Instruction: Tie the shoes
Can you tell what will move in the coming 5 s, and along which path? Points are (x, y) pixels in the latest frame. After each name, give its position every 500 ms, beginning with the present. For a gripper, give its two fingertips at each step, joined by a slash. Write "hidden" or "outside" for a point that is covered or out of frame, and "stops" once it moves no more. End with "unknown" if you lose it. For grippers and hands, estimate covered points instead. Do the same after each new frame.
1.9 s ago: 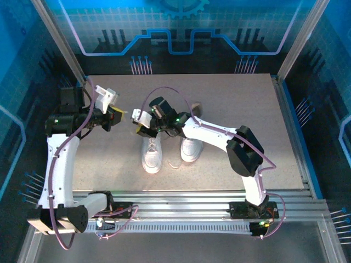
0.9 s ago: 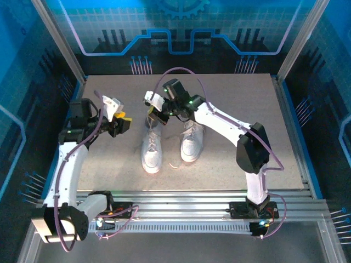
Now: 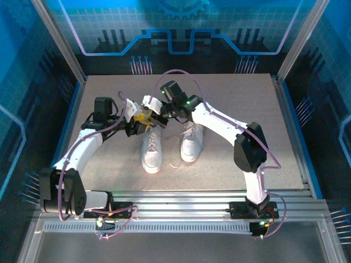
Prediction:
white shoelace: (156, 140) (155, 139) (155, 139) (154, 138) (155, 138) (153, 138) (153, 139) (153, 140) (154, 141) (152, 134) (148, 136)
robot's left gripper: (146, 117)/(149, 124) (145, 120)/(145, 120) (139, 120)/(139, 120) (134, 119)/(134, 120) (135, 121)/(135, 122) (140, 129)/(140, 129) (139, 129)/(139, 129) (139, 130)/(139, 130) (139, 130)/(139, 130) (139, 130)/(139, 130) (141, 133)/(142, 134)
robot's right gripper: (148, 120)/(148, 120) (159, 133)/(162, 123) (163, 141)/(165, 131) (170, 140)/(170, 140) (171, 131)/(171, 131) (147, 120)/(153, 110) (169, 143)/(176, 136) (168, 147)/(175, 141) (172, 150)/(174, 149) (174, 111)/(174, 111) (120, 123)/(125, 116)

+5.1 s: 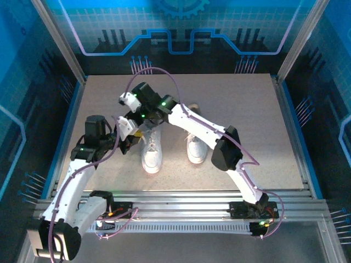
white shoelace: (147, 137) (143, 140) (143, 140) (143, 139) (143, 139) (143, 139) (145, 140) (151, 142) (157, 144) stops
robot's left gripper: (142, 134)/(142, 134) (143, 125)/(143, 125) (143, 122)/(143, 122) (127, 116)/(135, 120) (114, 137)/(124, 133) (115, 151)/(123, 146) (117, 138)/(117, 138) (157, 150)/(157, 150) (175, 149)/(182, 152) (139, 130)/(157, 133) (131, 121)/(139, 119)
robot's right gripper: (124, 123)/(130, 116) (158, 126)/(165, 116) (141, 131)/(145, 120) (142, 123)/(142, 123) (143, 126)/(143, 126) (144, 129)/(144, 129) (143, 123)/(143, 123) (148, 120)/(148, 120) stops

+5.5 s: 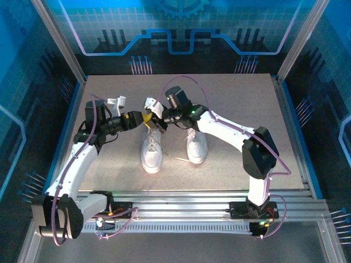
robot's left gripper: (139, 118)/(146, 116) (147, 117)/(147, 117) (141, 118)/(141, 118) (139, 117)/(139, 117) (136, 118)/(136, 118) (132, 118)/(132, 118) (129, 121)/(129, 121) (125, 126)/(129, 125) (133, 120)/(139, 124) (155, 128)/(158, 133) (159, 130)/(161, 136)
robot's right gripper: (145, 123)/(145, 123) (144, 129)/(146, 123) (159, 143)/(162, 136) (159, 147)/(162, 141) (161, 146)/(161, 146) (165, 140)/(165, 140) (171, 137)/(171, 137) (171, 135)/(171, 135) (169, 135)/(169, 135) (166, 136)/(166, 136) (166, 137)/(166, 137)

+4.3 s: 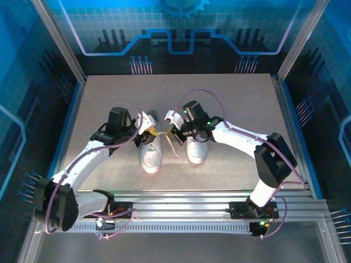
robot's left gripper: (154, 129)/(156, 134) (158, 129)/(160, 135) (161, 135)/(161, 135) (153, 141)/(153, 141) (151, 142)/(151, 142) (151, 141)/(151, 141) (151, 132)/(151, 132) (151, 128)/(151, 128) (151, 127)/(153, 129) (148, 124)/(153, 129) (149, 124)/(152, 130)
robot's right gripper: (167, 136)/(167, 136) (167, 137)/(167, 137) (166, 137)/(166, 137) (160, 128)/(163, 124) (151, 130)/(155, 127) (155, 129)/(155, 129) (155, 126)/(155, 126) (153, 126)/(153, 126) (155, 127)/(155, 127) stops

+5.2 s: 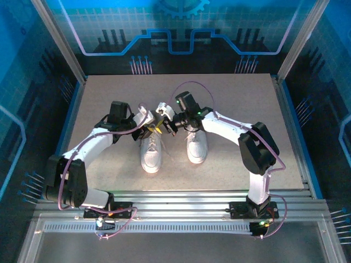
robot's right gripper: (157, 129)/(157, 129) (157, 128)/(157, 128) (157, 129)/(157, 129) (158, 130)/(158, 130) (157, 130)/(157, 129) (164, 122)/(165, 119) (158, 122)/(159, 119) (155, 126)/(156, 124) (154, 127)/(154, 124) (155, 127)/(155, 127) (157, 123)/(157, 123)

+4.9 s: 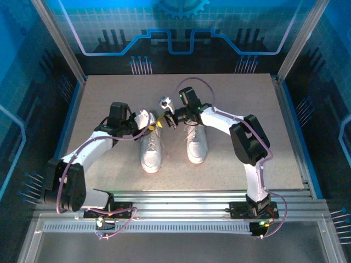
robot's left gripper: (150, 122)/(153, 127) (135, 122)/(141, 130) (136, 136)/(141, 144) (140, 139)/(140, 139) (137, 136)/(138, 136) (145, 144)/(146, 148) (132, 128)/(139, 137) (141, 123)/(146, 133) (143, 130)/(143, 130) (140, 135)/(140, 135) (153, 138)/(153, 138)
robot's right gripper: (157, 123)/(157, 123) (157, 124)/(157, 124) (157, 123)/(157, 123) (157, 122)/(157, 122) (156, 119)/(156, 119) (155, 122)/(155, 122) (155, 122)/(155, 122) (155, 122)/(155, 122) (156, 121)/(156, 121) (153, 119)/(153, 119) (148, 114)/(148, 114)

